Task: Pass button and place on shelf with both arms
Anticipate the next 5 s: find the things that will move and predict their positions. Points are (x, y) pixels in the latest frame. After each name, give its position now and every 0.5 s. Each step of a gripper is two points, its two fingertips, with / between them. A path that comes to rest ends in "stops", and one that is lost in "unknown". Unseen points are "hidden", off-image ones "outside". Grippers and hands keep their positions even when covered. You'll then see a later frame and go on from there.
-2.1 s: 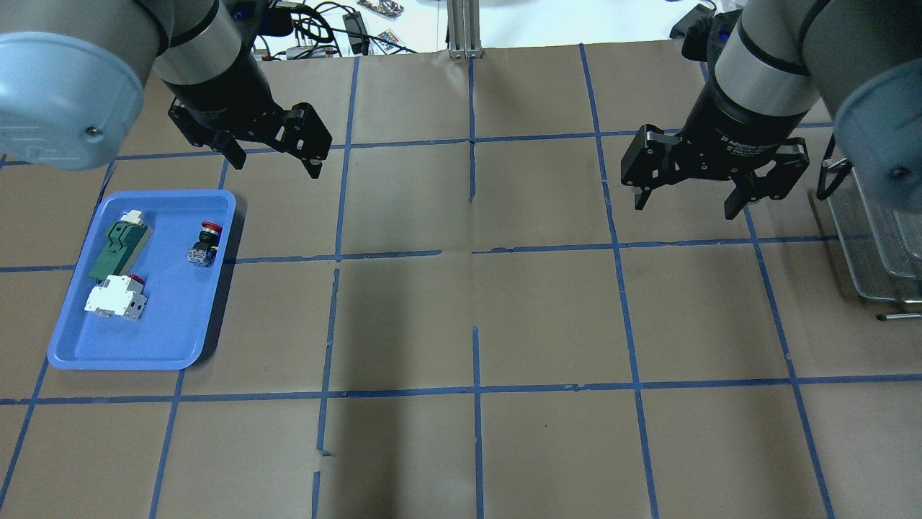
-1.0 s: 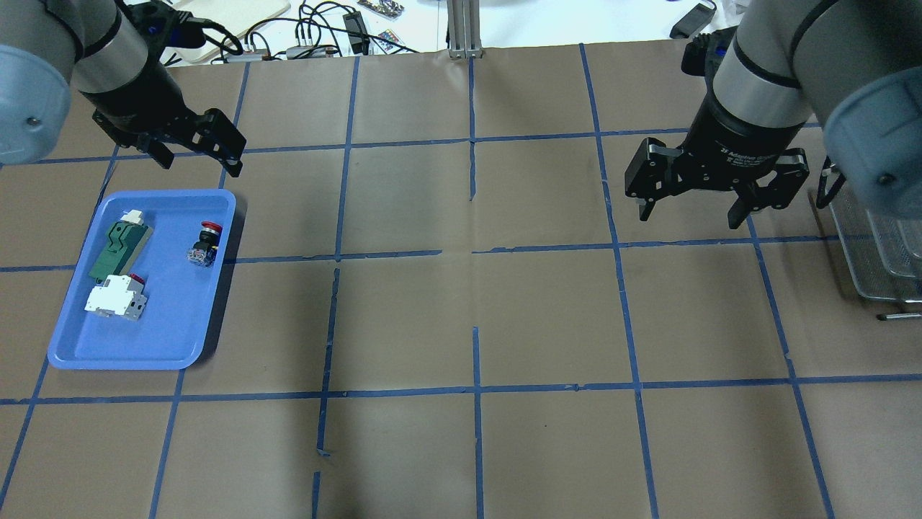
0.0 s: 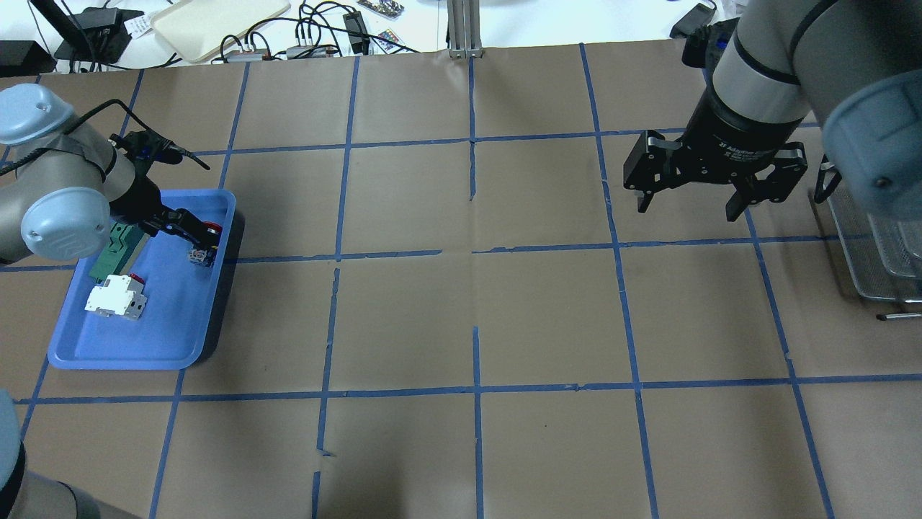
red push button: (205, 244) (205, 244) (205, 244) (203, 242) (196, 229) (211, 201) (319, 178) (426, 154) (492, 138) (523, 128) (538, 123)
robot's left gripper: (155, 229)/(200, 240) (163, 244)/(207, 253) (171, 248)/(211, 256) (181, 249)/(204, 254) (174, 231)/(190, 241) (197, 195)/(208, 211) (304, 155)/(309, 174) (432, 135)/(435, 158) (491, 139)/(494, 165) (519, 131)/(523, 158) (533, 117)/(540, 144)
robot's right gripper: (645, 205)/(727, 214) (645, 204)/(727, 214) (645, 205)/(726, 215) (645, 208)/(727, 217) (645, 209)/(726, 218) (660, 193)/(740, 210) (652, 161)/(714, 207) (593, 117)/(627, 184) (588, 83)/(607, 155) (592, 75)/(605, 148) (580, 74)/(592, 147)

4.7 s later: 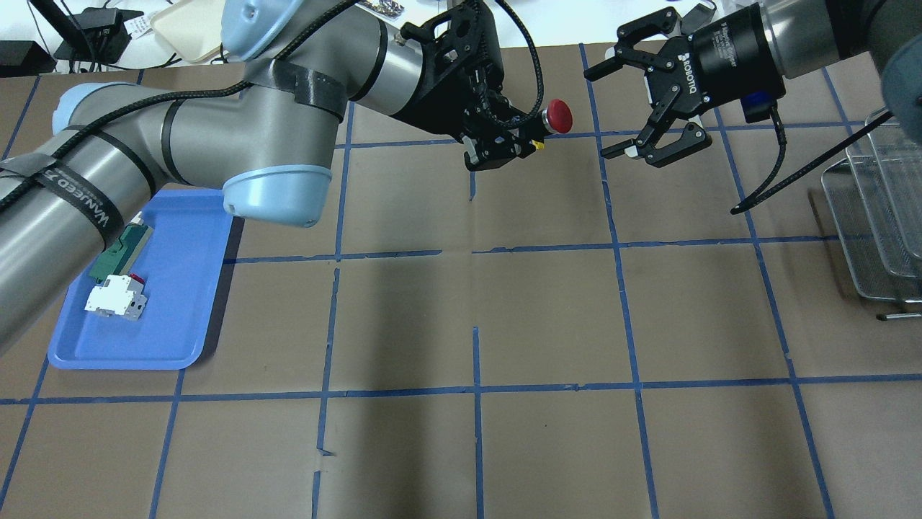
red push button: (536, 124) (540, 123) (543, 122) (546, 121) (546, 119) (547, 116) (549, 112) (551, 111) (552, 110) (553, 109) (580, 108)
robot's left gripper: (525, 123)/(531, 149) (535, 117)/(541, 144) (536, 118)/(542, 144) (536, 119)/(543, 145) (536, 119)/(542, 145) (535, 119)/(543, 144) (537, 117)/(545, 143) (538, 116)/(546, 142) (538, 117)/(547, 142) (527, 95)/(544, 152) (499, 85)/(521, 145)
robot's right gripper: (589, 78)/(602, 150) (579, 59)/(589, 133) (571, 57)/(579, 130) (559, 66)/(567, 134) (547, 78)/(554, 135) (538, 92)/(543, 126) (538, 91)/(542, 125) (539, 92)/(543, 122) (541, 92)/(544, 121) (541, 95)/(544, 121) (562, 91)/(566, 117)

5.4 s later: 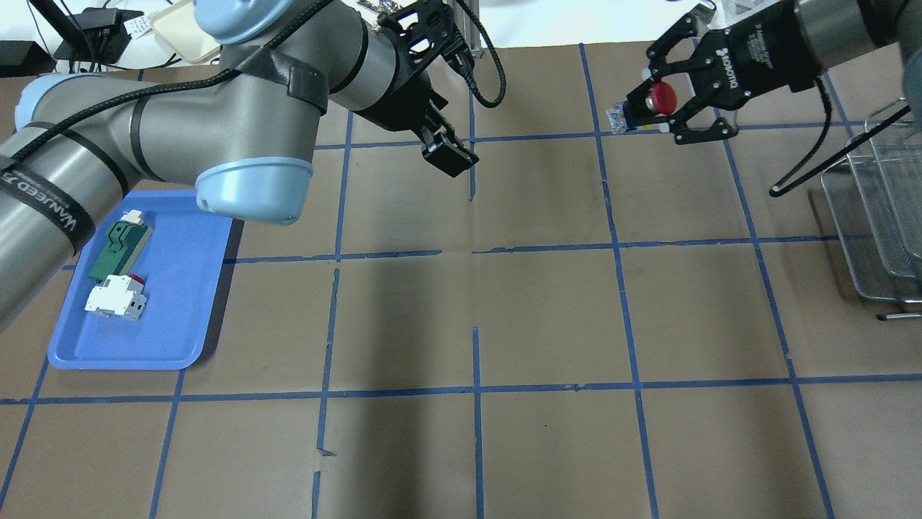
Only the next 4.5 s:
robot's left gripper: (441, 107)/(470, 159) (318, 143)/(362, 178) (228, 167)/(289, 183) (215, 180)/(280, 189) (205, 167)/(274, 171) (208, 160)/(279, 154) (209, 159)/(281, 152) (201, 159)/(274, 151) stops
robot's right gripper: (642, 97)/(650, 122) (829, 139)/(851, 153) outside outside outside outside outside (790, 168)/(872, 181) (668, 202)/(745, 201) (660, 232)/(741, 232)

